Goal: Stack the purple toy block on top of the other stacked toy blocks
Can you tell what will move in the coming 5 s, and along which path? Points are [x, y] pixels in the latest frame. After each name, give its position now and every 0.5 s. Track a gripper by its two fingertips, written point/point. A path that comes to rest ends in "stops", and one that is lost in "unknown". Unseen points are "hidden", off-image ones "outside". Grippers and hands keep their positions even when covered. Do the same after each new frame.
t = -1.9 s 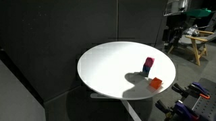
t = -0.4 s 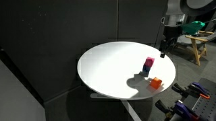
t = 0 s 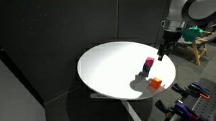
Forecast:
gripper: [167, 55]/[160, 60] [164, 59]/[157, 64] [163, 65]/[156, 70] [164, 69]/[157, 74] [164, 70]/[157, 75] [164, 71]/[157, 76] [162, 72]/[155, 78] [160, 74]/[154, 80] [160, 76]/[154, 82] [159, 77]/[154, 83] [158, 79]/[154, 83]

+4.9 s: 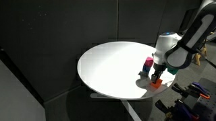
orange toy block: [156, 83] [157, 82] [158, 81] [159, 79] [162, 76] [164, 72] [166, 68] [165, 63] [164, 58] [163, 56] [161, 55]
gripper: [158, 79]/[154, 83] [158, 79]/[155, 83] [160, 78]/[156, 82] [160, 75]/[157, 79] [163, 72]/[159, 76] [165, 69]/[162, 73] [167, 65]/[164, 69] [167, 60]/[163, 64] [166, 55]/[161, 58] [164, 52]/[160, 55] [163, 52]/[159, 55]

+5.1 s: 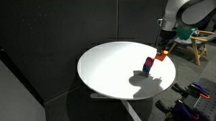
orange toy block: [161, 55] [161, 56] [161, 56] [160, 55] [159, 54] [157, 52] [155, 52] [152, 52] [151, 52] stops
gripper: [163, 52]/[159, 55] [162, 52]/[159, 56] [162, 52]/[159, 56] [162, 52]/[158, 56] [160, 51]/[157, 54] [158, 48]/[155, 51] [154, 48]/[151, 51] [152, 48]/[150, 52] [152, 49]/[150, 52] stops

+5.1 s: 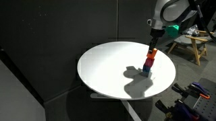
gripper: [153, 50]/[151, 53] [153, 51]/[151, 54] [153, 52]/[151, 55] [154, 51]/[151, 55] [154, 49]/[151, 55] [156, 47]/[151, 52] [158, 45]/[153, 50] [161, 43]/[156, 48] [162, 43]/[157, 49] [165, 44]/[159, 49] [170, 42]/[163, 47]

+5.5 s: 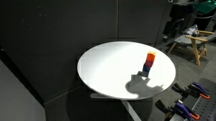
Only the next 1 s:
gripper: [173, 38]/[165, 42] [175, 31]/[167, 35] [177, 27]/[169, 30]

